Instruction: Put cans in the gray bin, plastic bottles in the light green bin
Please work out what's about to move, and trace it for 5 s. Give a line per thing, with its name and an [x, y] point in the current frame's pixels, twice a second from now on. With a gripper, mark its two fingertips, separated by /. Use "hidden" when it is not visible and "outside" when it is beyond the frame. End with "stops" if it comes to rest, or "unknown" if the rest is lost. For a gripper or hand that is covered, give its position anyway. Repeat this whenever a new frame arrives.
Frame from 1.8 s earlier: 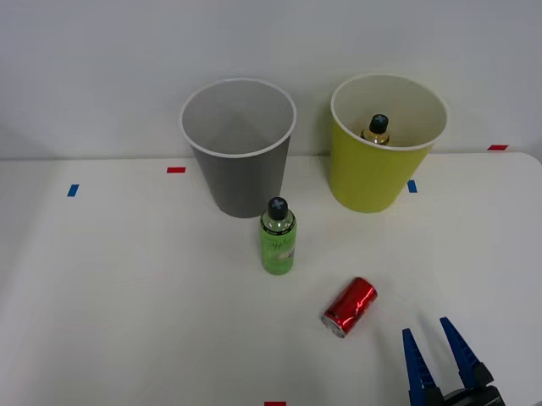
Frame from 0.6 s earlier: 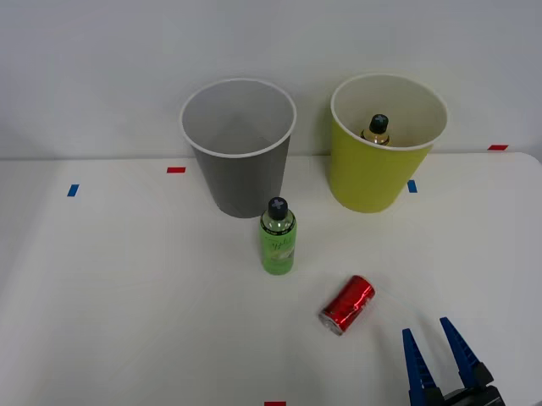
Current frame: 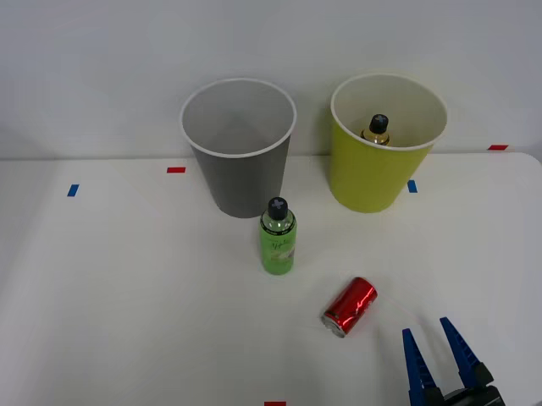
gripper with blue fingers: [406, 330]/[444, 319] [416, 338]/[451, 328] [437, 343]/[475, 332] [421, 302]/[465, 304] [413, 288]/[455, 299] [410, 288]/[445, 305] [389, 290]/[424, 310] [368, 290]/[404, 312] [361, 280]/[398, 306] [355, 271]/[393, 299] [345, 265]/[384, 296]

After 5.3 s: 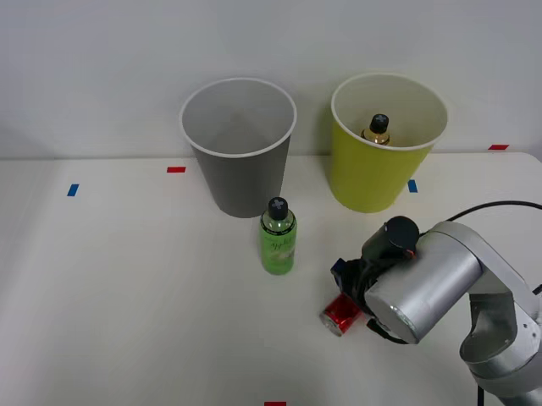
red soda can: [347, 306] [350, 307] [354, 307] [361, 302] [386, 285] [431, 263] [441, 222] [388, 164] [336, 106] [288, 70] [251, 65]
gripper with blue fingers: [336, 266]/[374, 296] [339, 278]/[373, 302] [342, 289]/[371, 308] [348, 290]/[375, 305] [371, 269]/[399, 280] [415, 239]/[444, 246] [426, 197]/[457, 205] [373, 139]/[403, 147] [320, 80]/[349, 89] [272, 46]/[301, 54] [232, 44]/[264, 49]

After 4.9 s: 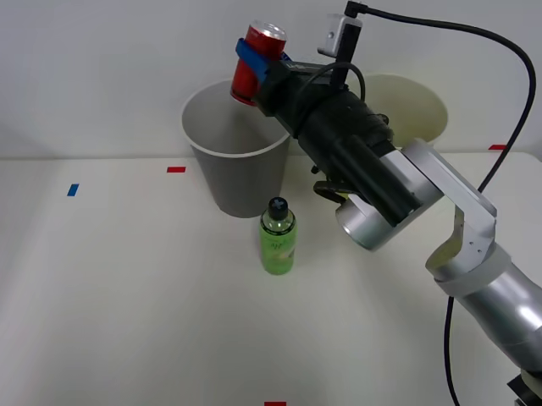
red soda can: [258, 63] [241, 67] [241, 68] [237, 70] [230, 78] hidden hidden hidden hidden hidden hidden
gripper with blue fingers: [240, 42]/[271, 48] [221, 48]/[253, 49] [220, 50]/[253, 50] [216, 51]/[250, 51] [212, 48]/[250, 51] [256, 54]/[291, 56] [299, 60]/[333, 62] [343, 78]/[376, 80] [390, 120]/[423, 124] [436, 163]/[470, 169] [467, 205]/[502, 212]

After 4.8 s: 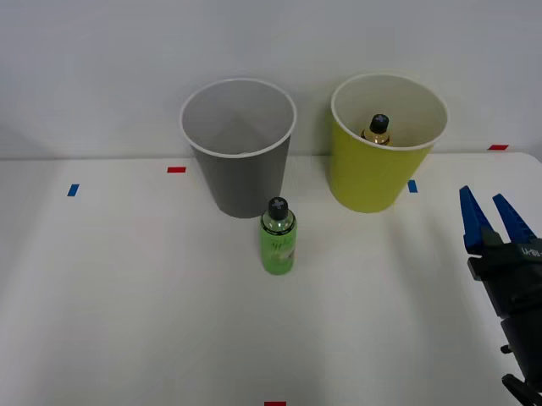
gripper with blue fingers: [464, 188]/[498, 195] [470, 231]/[509, 237] [477, 274]/[519, 278] [487, 315]/[531, 319] [505, 346]/[540, 351] [506, 358]/[540, 362] [508, 364]/[540, 368] [506, 365]/[540, 371] [483, 368]/[526, 370] [461, 376]/[505, 375] [448, 381]/[493, 378]

